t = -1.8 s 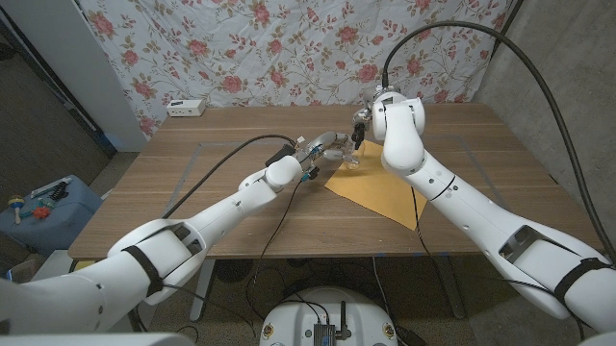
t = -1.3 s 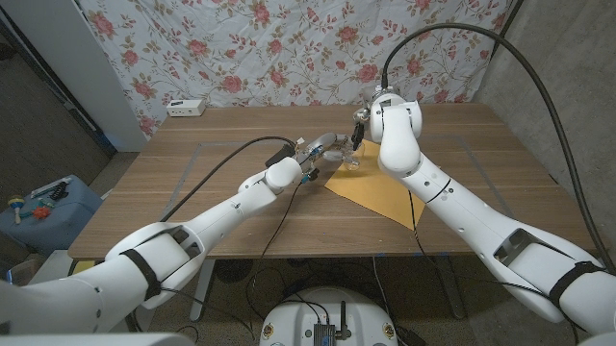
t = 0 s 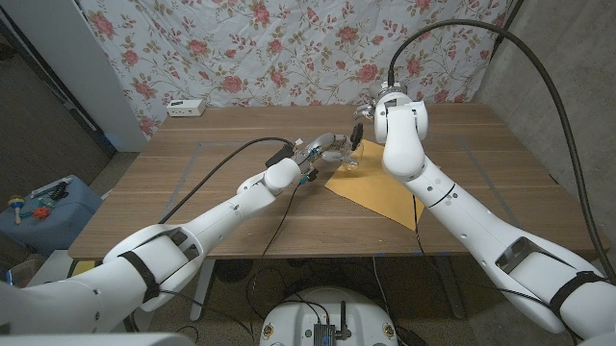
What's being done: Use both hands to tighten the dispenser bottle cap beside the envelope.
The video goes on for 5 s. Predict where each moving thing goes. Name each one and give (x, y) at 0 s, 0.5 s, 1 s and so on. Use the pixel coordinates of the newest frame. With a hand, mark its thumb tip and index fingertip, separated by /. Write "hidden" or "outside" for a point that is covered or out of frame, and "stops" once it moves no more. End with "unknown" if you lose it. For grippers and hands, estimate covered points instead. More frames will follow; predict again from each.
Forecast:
right robot hand: (354, 117)/(369, 111) (360, 120)/(368, 103) (368, 125)/(369, 104) (370, 128)/(366, 108) (372, 130)/(363, 112) (370, 131)/(358, 115) (368, 133)/(354, 120) (368, 136)/(353, 124) (366, 137)/(354, 127) (362, 137)/(354, 128) (358, 137)/(353, 129)

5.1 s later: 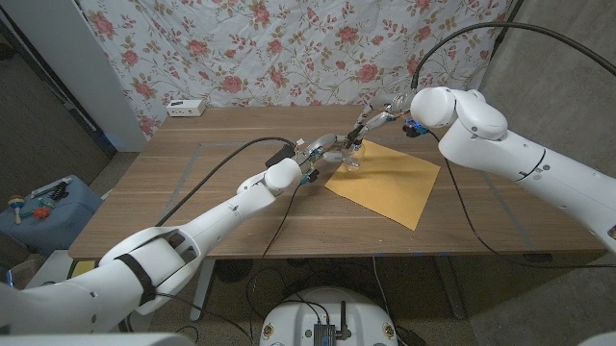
right robot hand: (357, 136)/(353, 129) (352, 138)/(356, 128) (347, 137)/(358, 127) (344, 135)/(359, 126) (344, 133)/(360, 127) (343, 132)/(361, 128) (345, 130)/(363, 129) (350, 128)/(365, 131) (355, 127)/(367, 132) (359, 125)/(369, 133) (360, 121)/(371, 130)

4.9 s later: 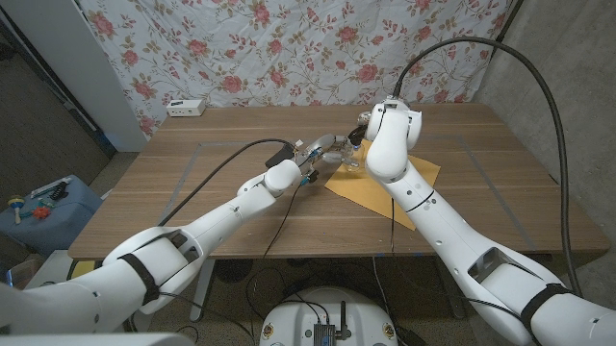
right robot hand: (360, 122)/(371, 132) (358, 114)/(373, 122) (358, 111)/(371, 109) (360, 114)/(369, 104) (359, 120)/(366, 106) (359, 127)/(362, 109) (360, 130)/(361, 111) (360, 132)/(362, 113) (360, 131)/(363, 116) stops

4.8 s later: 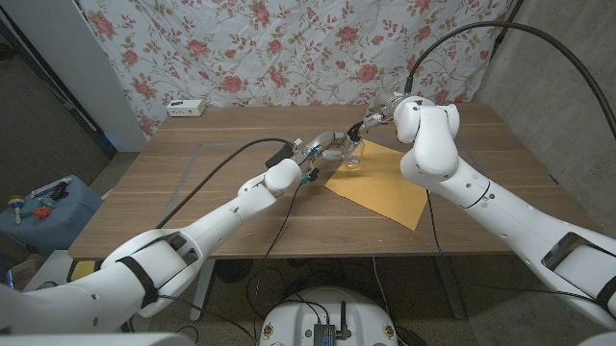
right robot hand: (361, 132)/(366, 118) (358, 132)/(367, 121) (355, 133)/(369, 124) (352, 132)/(370, 126) (352, 130)/(368, 128) (352, 128)/(367, 130) (352, 126)/(366, 132) (351, 124)/(365, 132) (349, 122)/(366, 132) (347, 119)/(367, 128) (348, 117)/(369, 123)

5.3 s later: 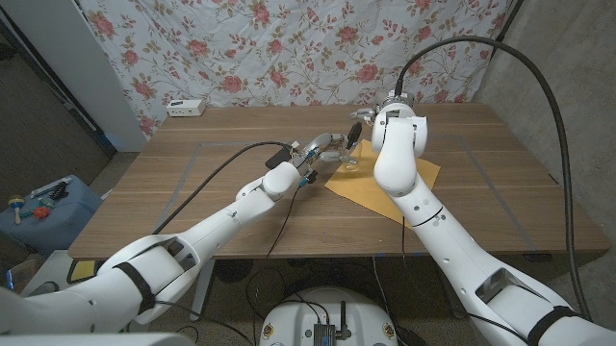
right robot hand: (350, 115)/(370, 119) (359, 116)/(372, 108) (369, 122)/(374, 105) (372, 129)/(370, 105) (368, 131)/(364, 108) (364, 133)/(358, 111) (362, 135)/(353, 117) (361, 136)/(352, 122) (359, 135)/(352, 124) (356, 135)/(353, 125) (351, 135)/(354, 123)

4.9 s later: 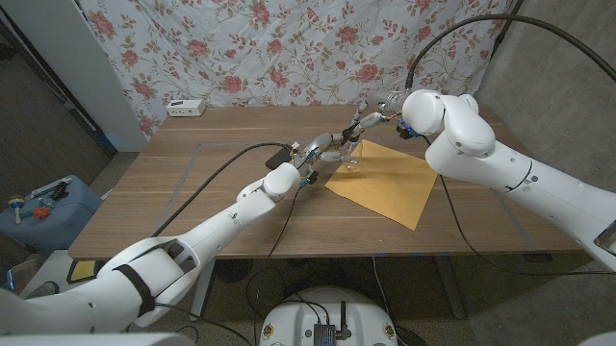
right robot hand: (352, 135)/(354, 123) (346, 135)/(354, 121) (343, 132)/(357, 118) (344, 128)/(361, 116) (343, 126)/(362, 117) (345, 123)/(362, 118) (347, 119)/(363, 118) (348, 116)/(363, 115) (350, 114)/(364, 112) (353, 114)/(366, 108) (356, 114)/(368, 102)

